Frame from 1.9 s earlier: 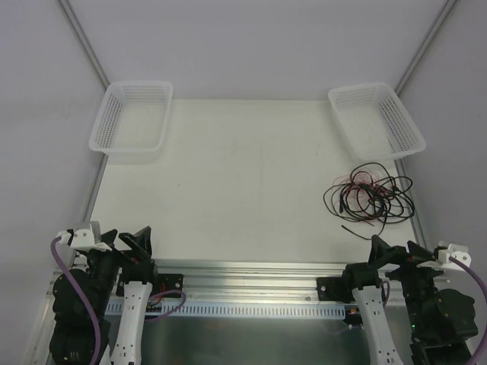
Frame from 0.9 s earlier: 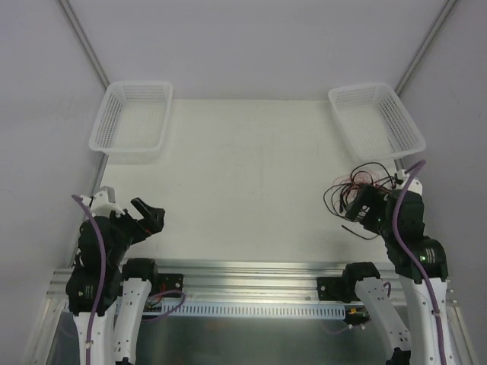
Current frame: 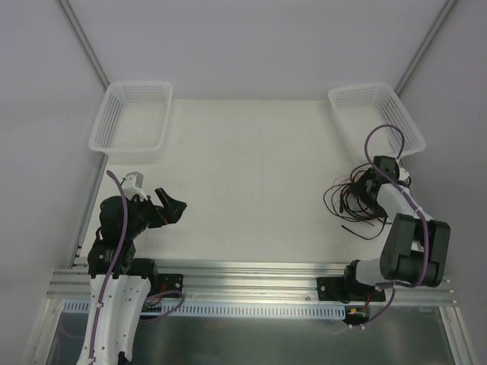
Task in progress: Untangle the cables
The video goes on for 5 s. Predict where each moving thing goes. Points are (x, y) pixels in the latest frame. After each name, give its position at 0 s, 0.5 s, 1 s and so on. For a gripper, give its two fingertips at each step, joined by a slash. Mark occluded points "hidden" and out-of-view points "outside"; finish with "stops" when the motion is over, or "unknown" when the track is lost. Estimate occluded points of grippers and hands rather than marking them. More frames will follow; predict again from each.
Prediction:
flat black cable: (371, 210) (341, 219) (279, 216) (263, 212) (261, 211) (261, 211) (261, 211) (257, 206) (247, 196) (239, 195) (226, 210)
long black USB cable: (377, 190) (349, 200) (276, 194) (261, 192) (259, 192) (259, 192) (259, 192) (259, 192) (257, 194) stops
short thick black cable: (380, 203) (345, 217) (278, 211) (263, 209) (261, 208) (261, 208) (261, 208) (261, 208) (262, 210) stops
coiled black wire: (356, 202) (328, 206) (258, 207) (243, 207) (240, 207) (240, 207) (240, 207) (240, 207) (240, 212) stops
thin red wire: (360, 190) (332, 196) (262, 195) (247, 193) (245, 193) (245, 193) (245, 193) (245, 192) (242, 194) (235, 202) (232, 211)
robot's left gripper: (162, 206)/(185, 203) (164, 206)/(186, 203) (167, 206)/(188, 203) (190, 212)/(209, 209) (221, 206)/(242, 208) (217, 211)/(231, 218) (230, 210)/(236, 214) (238, 201)/(239, 202) (226, 173)/(227, 173) (222, 172)/(223, 172) (228, 197)/(251, 204)
robot's right gripper: (357, 195)/(376, 211) (318, 206)/(318, 206) (227, 201)/(242, 197) (263, 201)/(286, 194) (282, 216)/(303, 211) (279, 215)/(298, 210) (275, 218)/(294, 213) (264, 215)/(282, 210) (282, 206)/(296, 208) (289, 200)/(306, 201) (278, 208)/(296, 203)

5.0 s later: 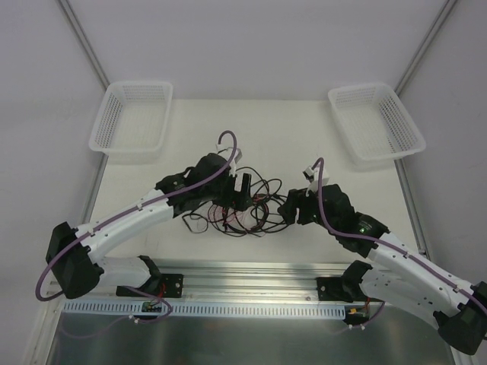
flat black cable: (224, 211) (214, 215) (210, 217) (205, 213) (197, 167) (199, 124) (236, 167) (251, 191) (250, 196) (262, 198) (312, 156)
robot's left gripper: (228, 196)/(251, 203) (190, 217)/(212, 211) (176, 229)/(188, 222) (186, 229)/(187, 229) (173, 147)/(174, 146) (191, 115)/(192, 115) (233, 160)/(234, 161) (250, 187)/(250, 188) (250, 189)/(251, 190) (253, 186)/(256, 191) (207, 167)/(232, 181)
robot's right gripper: (279, 209)/(296, 204) (276, 217)/(293, 212) (273, 221)/(290, 215) (272, 221)/(289, 215) (275, 218)/(293, 212) (279, 204)/(298, 196) (277, 199)/(300, 183) (260, 200)/(278, 175) (254, 200)/(262, 184) (262, 188)/(262, 188) (314, 152)/(315, 152)

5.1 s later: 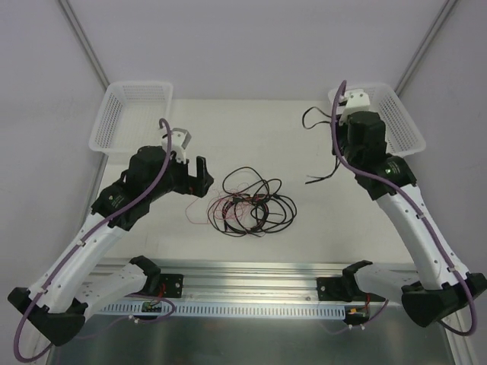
flat black cable: (325, 144) (376, 107) (377, 127) (377, 132) stops
long black USB cable: (254, 196) (254, 196) (254, 196) (254, 196) (254, 196) (255, 195) (267, 185) (298, 158) (301, 185) (302, 159) (350, 137)
coiled black wire: (238, 214) (238, 214) (238, 214) (238, 214) (238, 214) (238, 214) (233, 211) (220, 203) stops
thin red wire: (228, 208) (228, 208) (228, 208) (228, 208) (228, 208) (229, 207) (227, 202) (218, 195) stops
robot's left gripper: (186, 171)/(213, 179) (175, 190)/(202, 194) (182, 193)/(208, 197) (188, 198)/(213, 202) (204, 214)/(228, 214) (214, 214)/(226, 212) (217, 208)/(218, 207) (200, 202)/(201, 202) (193, 202)/(216, 197) (186, 185)/(212, 187) (173, 190)/(200, 193)
robot's right gripper: (338, 134)/(339, 134) (397, 98)/(397, 98) (369, 110)/(393, 113) (300, 156)/(322, 158) (265, 181)/(286, 184) (260, 185)/(267, 186) (286, 160)/(287, 160) (323, 146)/(323, 146) (309, 174)/(309, 174) (317, 147)/(317, 147) (357, 119)/(357, 119)

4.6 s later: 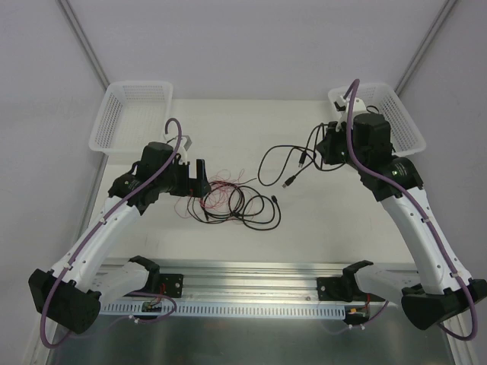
long black USB cable: (301, 156) (362, 132) (400, 115) (386, 127) (381, 133) stops
short thick black cable: (255, 210) (255, 210) (255, 210) (255, 210) (255, 210) (255, 210) (262, 214) (285, 205) (344, 156) (360, 151) (377, 129)
robot's left gripper: (184, 185)/(210, 188) (170, 189)/(197, 191) (166, 186)/(194, 188) (167, 187)/(194, 189) (174, 191)/(201, 193) (183, 201)/(207, 201) (195, 206)/(208, 202) (201, 205)/(202, 205) (198, 206)/(199, 205) (188, 194)/(209, 190) (177, 193)/(203, 195)
robot's right gripper: (320, 145)/(321, 145) (370, 112)/(370, 112) (401, 93)/(402, 93) (374, 98)/(395, 110) (325, 124)/(350, 129) (257, 213)/(272, 203) (250, 229)/(256, 223) (270, 214)/(270, 214) (339, 160)/(339, 160) (356, 146)/(356, 146) (380, 98)/(384, 99)

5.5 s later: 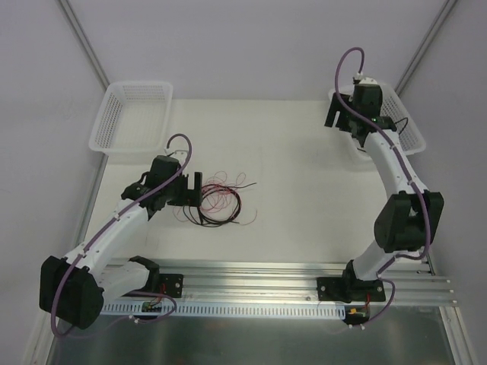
coiled black wire: (215, 205) (215, 205) (248, 216) (249, 217) (251, 218) (250, 217) (245, 211) (233, 206) stops
thin red wire: (217, 198) (217, 198) (251, 208) (255, 211) (257, 213) (258, 213) (254, 209) (240, 202) stops
robot's left gripper: (176, 196)/(202, 198) (187, 207)/(205, 205) (232, 217)/(238, 216) (227, 198)/(247, 200) (229, 196)/(236, 206) (238, 202)/(240, 206) (223, 190)/(224, 190) (200, 211)/(201, 211) (201, 199)/(218, 188) (218, 194)/(226, 187) (226, 191)/(227, 191)
robot's right gripper: (330, 120)/(353, 124) (275, 190)/(297, 188) (279, 205)/(301, 203) (287, 208)/(310, 205) (286, 213)/(308, 207) (285, 217)/(307, 211) (283, 219)/(305, 214) (279, 221)/(301, 216) stops

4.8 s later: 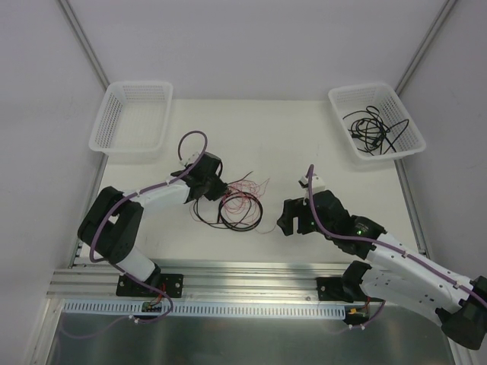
thin red wire: (240, 202) (241, 200) (239, 187) (237, 180) (234, 182) (233, 185) (237, 190) (243, 196) (243, 201) stops
robot's left gripper: (225, 192)/(228, 190) (228, 176)/(228, 175) (229, 107)/(230, 107) (213, 87)/(213, 87) (196, 98)/(197, 98) (194, 111)/(194, 111) (209, 155)/(210, 155) (227, 183)/(229, 184) (235, 192)/(238, 195) (229, 200)/(237, 212) (236, 196)/(242, 202)
robot's right gripper: (278, 221)/(299, 216) (278, 222)/(299, 216) (274, 219)/(295, 213) (250, 203)/(268, 192) (229, 193)/(244, 181) (231, 186)/(231, 186) (242, 160)/(242, 160) (237, 174)/(237, 174) (230, 186)/(230, 186) stops

